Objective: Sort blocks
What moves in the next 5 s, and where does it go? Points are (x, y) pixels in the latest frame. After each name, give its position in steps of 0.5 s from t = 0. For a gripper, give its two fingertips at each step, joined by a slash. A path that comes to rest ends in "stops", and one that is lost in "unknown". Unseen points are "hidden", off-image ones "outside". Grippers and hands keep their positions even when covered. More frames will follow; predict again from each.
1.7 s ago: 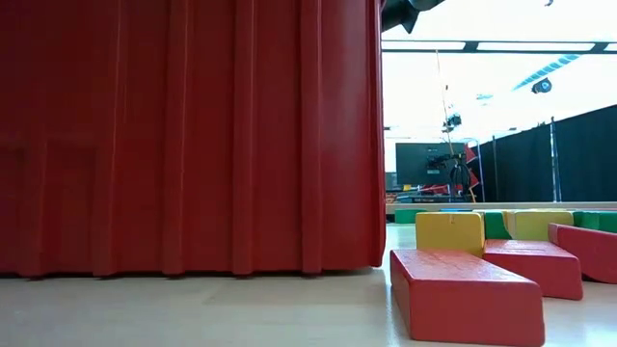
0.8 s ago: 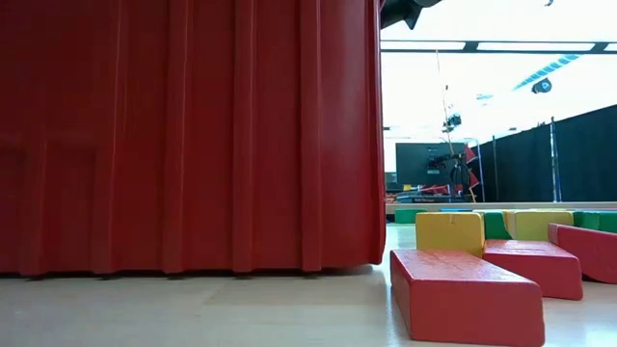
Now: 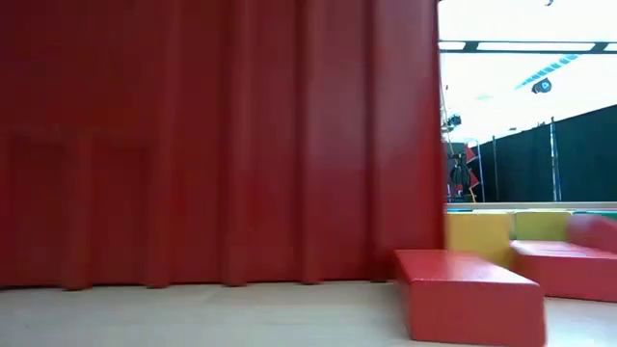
red plastic bin: (222, 140) (239, 141) (242, 140) (242, 140) (243, 141) (243, 141) (231, 132) (201, 131) (202, 124) (204, 105) (199, 102)
flat red block: (466, 294) (474, 296) (476, 296) (476, 296) (476, 296) (476, 296) (479, 301) (486, 304) stops
yellow rectangular block: (474, 240) (515, 242) (523, 243) stops
flat red block: (568, 270) (598, 266) (603, 265) stops
black robot gripper: outside outside outside outside outside outside outside (328, 43)/(335, 60) (333, 40)/(340, 57) (342, 19)/(349, 35) (337, 16)/(344, 32)

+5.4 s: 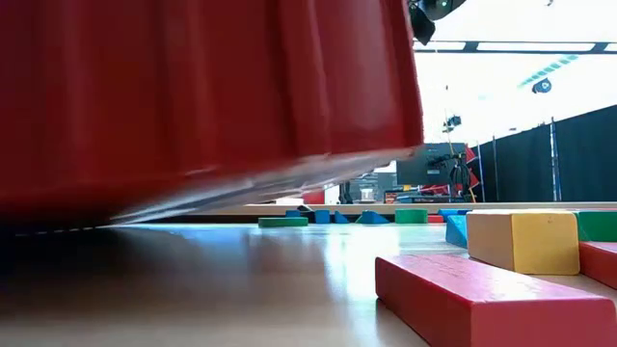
red plastic bin: (195, 93) (181, 122) (174, 158) (183, 116) (185, 102) (178, 173) stops
black robot gripper: (326, 10)/(334, 26) (284, 63)/(292, 79) (270, 82)/(278, 98) (284, 58)/(292, 74) (294, 34)/(302, 50) (280, 77)/(287, 93) (275, 72)/(282, 89) (281, 70)/(289, 92) (287, 68)/(295, 95) (304, 76)/(310, 98) (328, 91)/(333, 101)

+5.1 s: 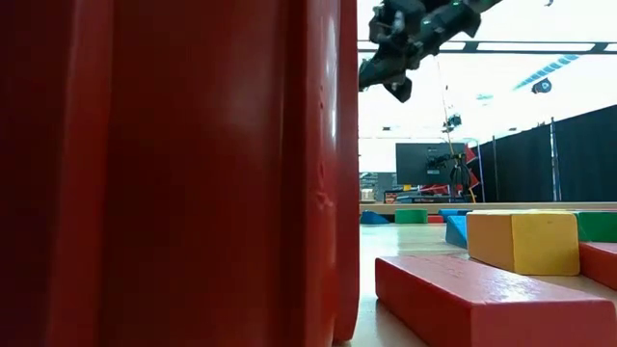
flat red block: (486, 304) (486, 304) (486, 304) (486, 304) (486, 304) (487, 303) (494, 302) (501, 300) (510, 284) (540, 264) (575, 250)
yellow rectangular block: (523, 243) (523, 243) (523, 243) (523, 243) (523, 243) (523, 243) (523, 243) (523, 243) (523, 243) (537, 240) (575, 232)
black robot gripper: (333, 94)/(337, 101) (383, 94)/(388, 99) (433, 93)/(439, 96) (435, 94)/(442, 97) (425, 95)/(433, 100) (422, 110)/(433, 116) (448, 178)/(468, 186) (475, 247)/(502, 256) (491, 251)/(517, 259) (525, 241)/(546, 246) (564, 234)/(580, 238)

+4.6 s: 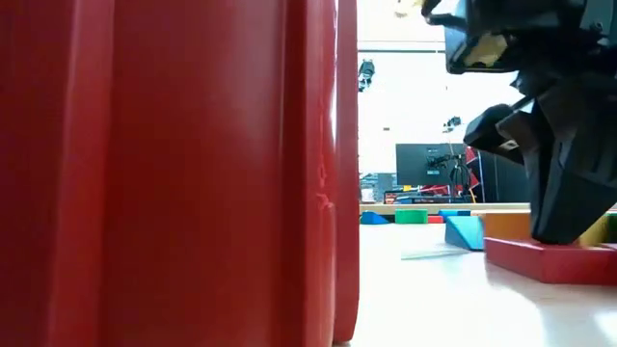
flat red block: (552, 260) (580, 248) (585, 246) (585, 246) (585, 246) (585, 246) (585, 246) (585, 246) (585, 246) (577, 246) (565, 247)
yellow rectangular block: (544, 238) (583, 230) (590, 229) (590, 229) (590, 229) (590, 229) (590, 229) (590, 229) (590, 229) (585, 229) (576, 230)
black robot gripper: (538, 239)/(557, 244) (571, 232)/(586, 236) (515, 98)/(525, 102) outside outside outside outside outside outside outside (590, 193)/(605, 201)

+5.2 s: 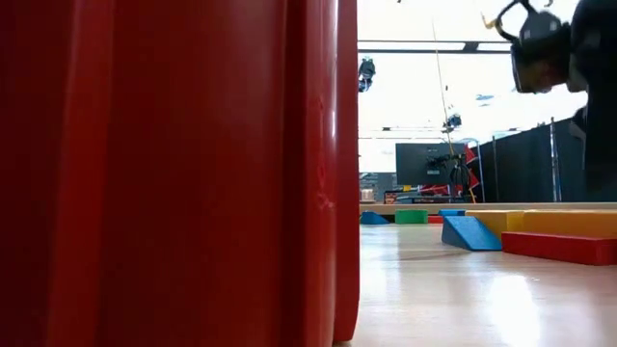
black robot gripper: (590, 193)/(605, 201) (549, 145)/(564, 171) (514, 107)/(528, 147) (505, 105)/(523, 146) (470, 104)/(493, 143) (436, 97)/(457, 135) (414, 86)/(431, 124) (392, 76)/(404, 112) (373, 59)/(381, 94) (356, 39)/(361, 72) (345, 28)/(347, 57)

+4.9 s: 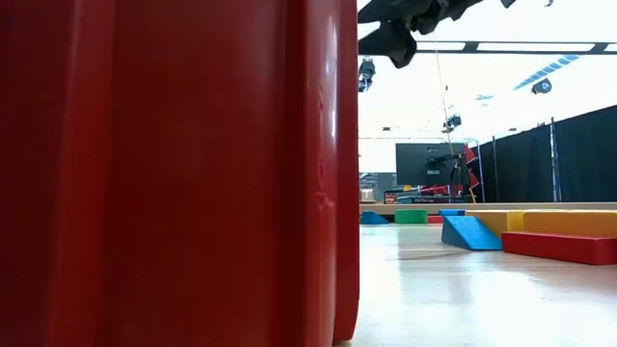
blue rectangular block: (455, 219) (455, 219) (455, 219) (455, 219) (455, 219) (455, 219) (455, 219) (455, 219) (434, 221) stops
black robot gripper: (343, 23)/(345, 54) (352, 49)/(355, 68) (360, 76)/(364, 81) (408, 124)/(415, 124) (456, 166)/(464, 168) (470, 187)/(479, 190) (476, 203)/(487, 206) (469, 206)/(491, 209) (483, 217)/(520, 218) (436, 198)/(464, 206) (414, 210)/(433, 223)

